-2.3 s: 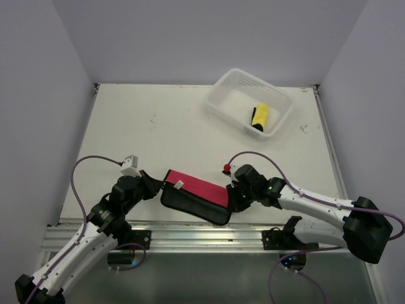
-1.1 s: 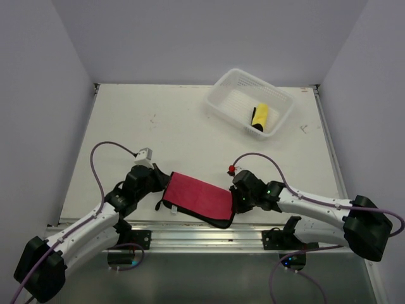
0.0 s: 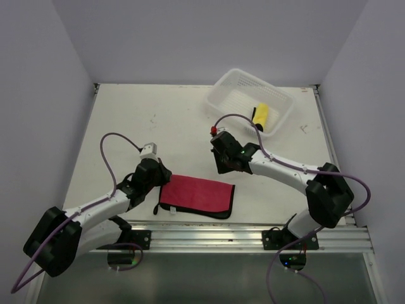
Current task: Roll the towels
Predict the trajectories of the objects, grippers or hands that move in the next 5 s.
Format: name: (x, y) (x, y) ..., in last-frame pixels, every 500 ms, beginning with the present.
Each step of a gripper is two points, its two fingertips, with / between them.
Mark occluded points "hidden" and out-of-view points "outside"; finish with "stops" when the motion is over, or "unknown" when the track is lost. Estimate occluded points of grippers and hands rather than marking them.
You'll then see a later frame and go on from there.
red towel with black trim: (197, 196) (197, 196) (197, 196) (196, 191) (195, 186) (194, 181) stops
robot's left gripper: (171, 172)/(171, 172) (170, 176)/(170, 176) (169, 178)/(169, 178) (167, 174)/(167, 174) (165, 173)/(165, 173) (166, 167)/(167, 166) (166, 166)/(167, 165) (160, 163)/(174, 159) (153, 154)/(172, 148) (139, 145)/(161, 140) (132, 149)/(156, 147)
robot's right gripper: (220, 168)/(220, 168) (231, 184)/(231, 184) (229, 186)/(229, 186) (222, 169)/(222, 169) (218, 156)/(220, 155) (227, 174)/(229, 174) (228, 181)/(229, 181) (227, 173)/(230, 173) (229, 180)/(233, 179) stops

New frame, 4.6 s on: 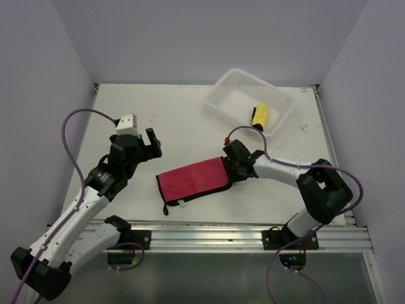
red towel with black trim: (194, 181) (194, 181) (196, 181) (200, 181) (202, 182) (198, 184) (195, 186) (192, 187) stops
robot's left gripper: (136, 145)/(159, 142) (132, 149)/(155, 147) (131, 149)/(154, 146) (130, 149)/(154, 146) (135, 150)/(156, 147) (165, 180)/(165, 180) (169, 186)/(169, 186) (171, 187)/(171, 187) stops
robot's right gripper: (230, 180)/(234, 180) (228, 180)/(233, 180) (230, 179)/(230, 179) (244, 171)/(244, 171) (227, 170)/(227, 170) (217, 172)/(217, 172) (207, 178)/(207, 178) (193, 182)/(193, 182) (182, 189)/(182, 189) (179, 193)/(179, 193) (178, 196)/(180, 195)

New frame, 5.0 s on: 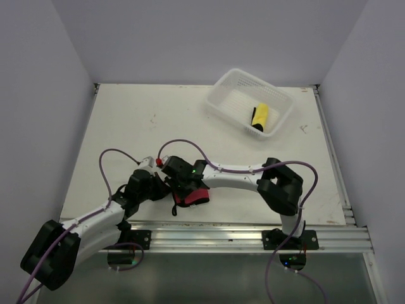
robot's left gripper: (171, 189)/(171, 189) (170, 189)/(170, 189) (169, 177)/(169, 177) (172, 169)/(172, 169) (179, 167)/(179, 167) (174, 177)/(174, 177) (172, 177)/(172, 177) (173, 176)/(173, 176) (172, 176)/(172, 176) (169, 172)/(171, 171) (176, 154)/(184, 153)
robot's right gripper: (179, 196)/(179, 195) (178, 192)/(181, 189) (198, 170)/(198, 170) (200, 176)/(200, 176) (199, 176)/(199, 176) (194, 168)/(195, 167) (197, 175)/(199, 174) (204, 196)/(205, 195) (203, 195)/(206, 194) (207, 187)/(212, 186) (205, 191)/(211, 190)

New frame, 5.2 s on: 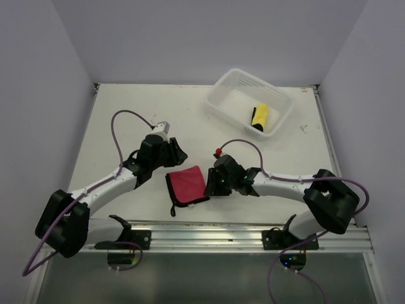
robot's left gripper: (179, 156)/(187, 155) (185, 154)/(192, 154) (196, 164)/(203, 165) (193, 167)/(200, 167) (194, 168)/(202, 169) (199, 167)/(199, 167) (200, 166)/(200, 166) (200, 164)/(200, 164) (199, 164)/(199, 164) (198, 166)/(198, 166) (196, 168)/(196, 168)
robot's right gripper: (205, 193)/(211, 193) (206, 196)/(209, 197) (204, 196)/(204, 196) (204, 196)/(204, 196) (204, 195)/(204, 195) (205, 195)/(205, 195) (211, 194)/(211, 194) (210, 194)/(210, 194) (208, 196)/(208, 196) (205, 200)/(205, 199) (204, 204)/(204, 204)

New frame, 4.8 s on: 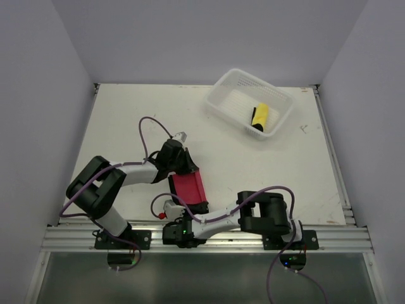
red towel with black trim: (189, 189) (189, 189) (188, 186) (185, 186) (183, 186) (183, 186) (182, 186) (179, 187) stops
robot's left gripper: (196, 167)/(196, 167) (196, 168)/(196, 168) (196, 167)/(196, 167) (189, 164)/(189, 164) (187, 165)/(187, 165) (185, 166)/(185, 166) (185, 166)/(185, 166) (184, 167)/(184, 167) (183, 167)/(183, 167) stops
robot's right gripper: (204, 203)/(204, 203) (204, 204)/(204, 204) (202, 208)/(202, 207) (203, 210)/(205, 207) (204, 179)/(206, 178) (201, 178)/(206, 178) (201, 184)/(206, 184) (195, 189)/(200, 188) (193, 197)/(198, 196) (193, 198)/(199, 196) (199, 184)/(207, 183)

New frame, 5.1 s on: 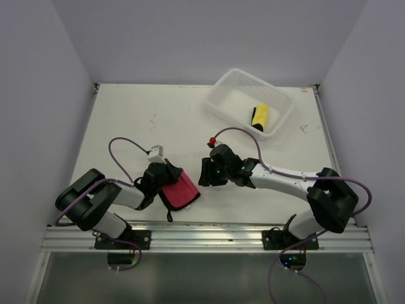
red towel with black trim: (178, 189) (178, 189) (178, 190) (177, 190) (175, 191) (175, 191) (179, 193) (180, 198) (183, 198) stops
robot's left gripper: (180, 169)/(181, 169) (180, 169)/(180, 169) (180, 169)/(180, 169) (180, 170)/(180, 170) (179, 170)/(179, 170) (178, 171)/(178, 171) (178, 170)/(179, 170) (178, 175)/(178, 175) (172, 168)/(178, 166) (186, 164)/(192, 162) (187, 174)/(193, 172)
robot's right gripper: (199, 183)/(207, 182) (199, 188)/(205, 187) (196, 191)/(202, 191) (192, 196)/(199, 195) (190, 198)/(195, 198) (192, 198)/(192, 198) (202, 194)/(202, 194) (201, 199)/(201, 199) (205, 201)/(205, 201) stops

